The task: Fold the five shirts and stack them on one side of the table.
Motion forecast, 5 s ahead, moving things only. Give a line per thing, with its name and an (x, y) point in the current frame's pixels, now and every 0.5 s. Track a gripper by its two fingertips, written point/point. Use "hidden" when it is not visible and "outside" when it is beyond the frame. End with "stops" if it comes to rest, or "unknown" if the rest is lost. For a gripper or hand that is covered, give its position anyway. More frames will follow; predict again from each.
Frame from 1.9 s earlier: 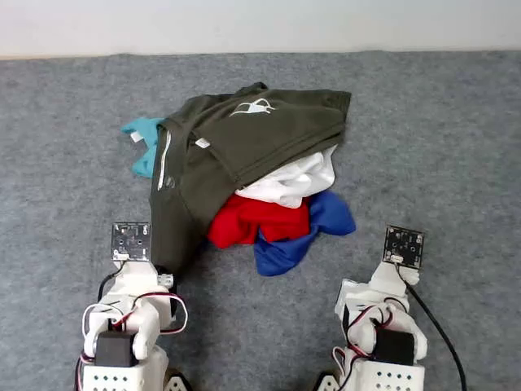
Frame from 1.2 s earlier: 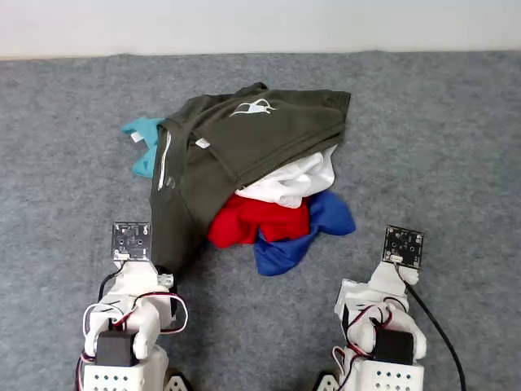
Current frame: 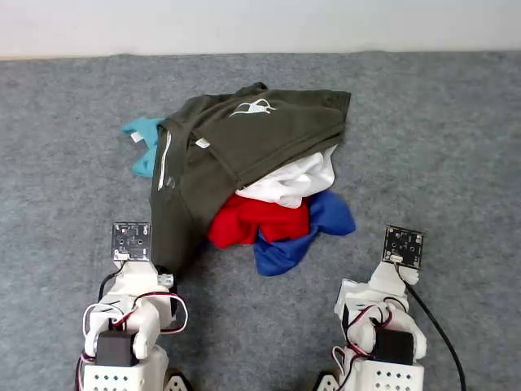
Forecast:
olive green shirt: (230, 159) (230, 159) (230, 159) (230, 159) (230, 158) (230, 157) (230, 155) (207, 139) (110, 137) (4, 228) (13, 247)
white shirt: (283, 173) (283, 173) (283, 173) (283, 173) (283, 172) (282, 169) (281, 166) (244, 151) (125, 146) (21, 200) (26, 212)
red shirt: (256, 209) (256, 209) (256, 209) (256, 209) (255, 208) (254, 204) (252, 200) (209, 184) (92, 181) (21, 237) (60, 265)
teal shirt: (167, 148) (167, 148) (167, 148) (167, 148) (167, 148) (166, 147) (166, 146) (181, 142) (139, 153) (14, 210) (20, 187)
left gripper: (156, 270)/(147, 270) (168, 270)/(158, 270) (171, 247)/(154, 249) (191, 211)/(166, 209) (221, 176)/(193, 167) (227, 173)/(206, 166) (233, 170)/(219, 165) (193, 146)/(183, 144) (90, 118)/(81, 119) outside outside

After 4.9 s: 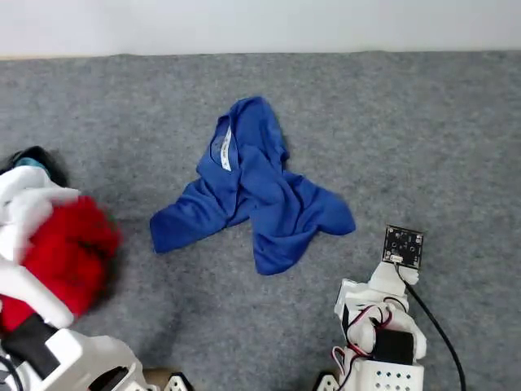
olive green shirt: (12, 244) (16, 257) (16, 257) (16, 257) (16, 257) (16, 257) (16, 257) (16, 257) (7, 257) stops
white shirt: (24, 210) (32, 218) (32, 218) (32, 218) (32, 218) (32, 218) (32, 218) (31, 218) (24, 219) stops
red shirt: (59, 262) (64, 274) (62, 274) (61, 275) (60, 275) (60, 275) (60, 275) (60, 275) (50, 275) stops
teal shirt: (20, 187) (20, 187) (20, 187) (20, 187) (20, 187) (20, 187) (20, 187) (20, 187) (11, 188) stops
blue printed shirt: (253, 195) (253, 195) (253, 195) (253, 195) (253, 195) (253, 195) (253, 195) (252, 194) (240, 191) (237, 187) (238, 184)
left gripper: outside outside outside outside (168, 207)/(130, 205) (148, 215)/(115, 216) (118, 225)/(90, 228) (121, 231)/(94, 231) (121, 231)/(94, 231) (125, 231)/(98, 230) (135, 232)/(107, 229)
right gripper: (368, 285)/(378, 287) (368, 285)/(378, 287) (365, 259)/(378, 261) (361, 234)/(379, 236) (358, 208)/(379, 211) (350, 203)/(370, 199) (334, 203)/(356, 197) (322, 208)/(341, 202) (321, 208)/(328, 204) (318, 191)/(325, 187) (320, 174)/(326, 169)

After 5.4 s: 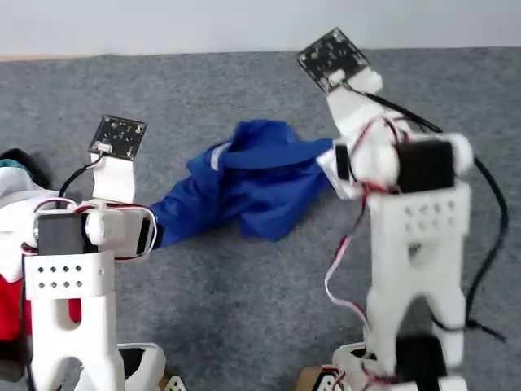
blue printed shirt: (247, 182) (266, 217) (269, 217) (273, 213) (275, 208) (278, 202) (280, 195) (276, 200) (271, 204) (271, 195) (271, 193)
left gripper: (160, 235)/(130, 224) (160, 222)/(132, 212) (174, 238)/(148, 217) (177, 252)/(156, 224) (160, 245)/(143, 222) (137, 233)/(126, 219) (115, 221)/(109, 216) (117, 221)/(111, 216) (119, 222)/(112, 217) (112, 188)/(105, 185) (112, 184)/(106, 182)
right gripper: (334, 160)/(339, 155) (335, 240)/(340, 235) (361, 230)/(366, 224) (379, 208)/(385, 203) (388, 182)/(393, 178) (395, 156)/(401, 151) (402, 129)/(408, 125) (370, 158)/(382, 150) (339, 187)/(356, 175) (293, 237)/(309, 222) (268, 255)/(282, 236)

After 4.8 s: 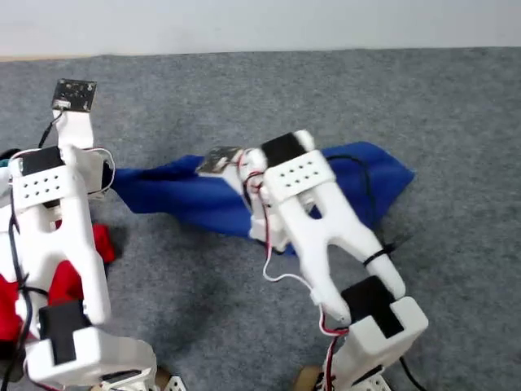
blue printed shirt: (271, 193) (271, 194) (271, 194) (271, 194) (271, 191) (263, 191) (263, 195) (269, 200) (266, 201) (262, 202) (262, 202)
left gripper: (110, 179)/(103, 177) (116, 192)/(110, 189) (116, 192)/(110, 189) (116, 192)/(110, 189) (128, 194)/(121, 190) (134, 219)/(123, 210) (146, 246)/(130, 222) (164, 251)/(150, 215) (176, 243)/(167, 210) (157, 239)/(146, 212) (167, 247)/(158, 211)
right gripper: (270, 248)/(285, 231) (264, 264)/(277, 243) (280, 260)/(291, 244) (285, 252)/(290, 246) (285, 224)/(291, 219) (343, 189)/(348, 184) (367, 176)/(372, 171) stops

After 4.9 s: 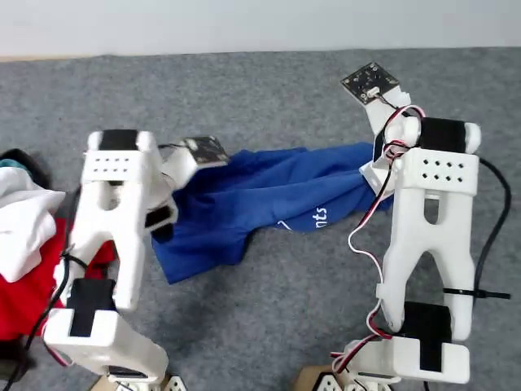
blue printed shirt: (262, 202) (262, 203) (262, 203) (263, 203) (268, 194) (289, 171) (242, 158) (213, 179) (226, 228) (248, 236) (252, 206)
left gripper: (164, 241)/(155, 205) (179, 272)/(169, 232) (179, 278)/(169, 238) (180, 274)/(172, 247) (182, 244)/(177, 237) (164, 151)/(160, 144) (65, 51)/(60, 59) (0, 81)/(0, 91) (0, 128)/(0, 136) (122, 155)/(116, 149) (147, 113)/(141, 108)
right gripper: (369, 179)/(374, 174) (369, 179)/(374, 174) (369, 179)/(374, 174) (369, 179)/(374, 174) (372, 170)/(377, 165) (394, 134)/(399, 128) (402, 103)/(408, 95) (464, 108)/(470, 100) (478, 161)/(484, 151) (378, 172)/(383, 165) (368, 123)/(373, 117)

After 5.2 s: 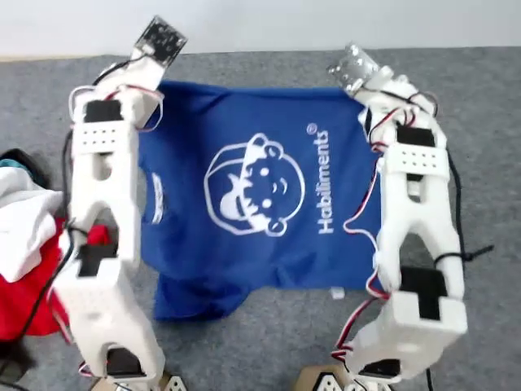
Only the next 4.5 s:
blue printed shirt: (253, 194) (272, 169) (273, 183) (268, 202) (267, 218) (268, 222) stops
left gripper: (156, 96)/(151, 91) (191, 65)/(186, 61) (190, 90)/(185, 86) (176, 135)/(171, 129) (173, 201)/(169, 192) (169, 248)/(166, 236) (165, 235)/(160, 222) (160, 206)/(154, 193) (108, 210)/(100, 202) (45, 223)/(34, 221)
right gripper: (364, 103)/(369, 98) (384, 92)/(389, 86) (384, 121)/(389, 116) (382, 171)/(386, 165) (391, 207)/(395, 199) (398, 223)/(403, 211) (395, 214)/(402, 202) (389, 198)/(399, 187) (335, 209)/(347, 198) (270, 227)/(282, 216)

